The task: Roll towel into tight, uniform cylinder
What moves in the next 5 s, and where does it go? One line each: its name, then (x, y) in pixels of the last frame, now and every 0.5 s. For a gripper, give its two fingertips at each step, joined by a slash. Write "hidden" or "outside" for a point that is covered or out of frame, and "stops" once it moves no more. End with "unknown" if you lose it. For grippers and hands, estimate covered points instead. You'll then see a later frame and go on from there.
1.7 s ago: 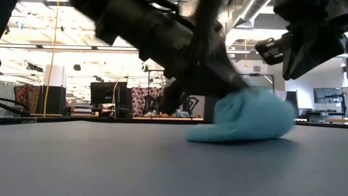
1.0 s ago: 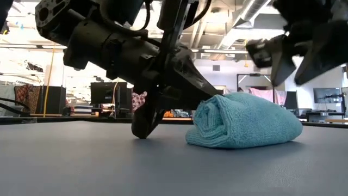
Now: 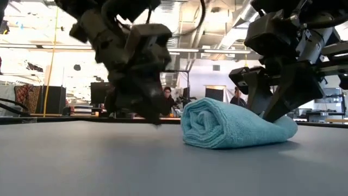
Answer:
light blue rolled towel: (237, 124) (235, 124) (235, 124) (235, 124) (235, 124) (229, 125) (148, 117) (69, 108) (4, 109) (12, 113) (17, 116)
robot's left gripper: (160, 127)/(167, 119) (207, 64)/(213, 52) (237, 78)/(247, 70) (246, 86)/(260, 78) (241, 92)/(270, 74) (223, 145)/(260, 141) (174, 148)/(180, 150) (94, 123)/(95, 124) (18, 116)/(20, 116) (20, 124)/(39, 123) (24, 108)/(45, 104)
robot's right gripper: (265, 120)/(247, 118) (261, 61)/(245, 67) (312, 29)/(298, 39) (324, 30)/(311, 38) (325, 37)/(312, 44) (324, 37)/(311, 44) (315, 40)/(304, 46) (316, 40)/(304, 45) (311, 34)/(300, 40) (299, 30)/(290, 37) (293, 26)/(285, 33)

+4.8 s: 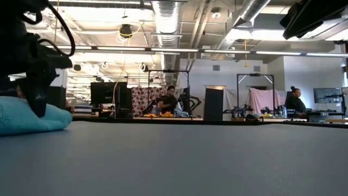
robot's left gripper: (17, 118)/(40, 116) (40, 94)/(57, 87) (114, 74)/(121, 64) (123, 29)/(123, 29) (114, 48)/(114, 48) (112, 48)/(112, 48) (103, 58)/(103, 58) (95, 67)/(95, 67) (95, 71)/(95, 71) stops
robot's right gripper: (294, 29)/(286, 36) (291, 24)/(284, 33) outside/(275, 0) (272, 33)/(272, 33) (265, 57)/(265, 58) (265, 59)/(265, 59) (273, 64)/(273, 64) (271, 58)/(271, 58) (268, 62)/(268, 63) stops

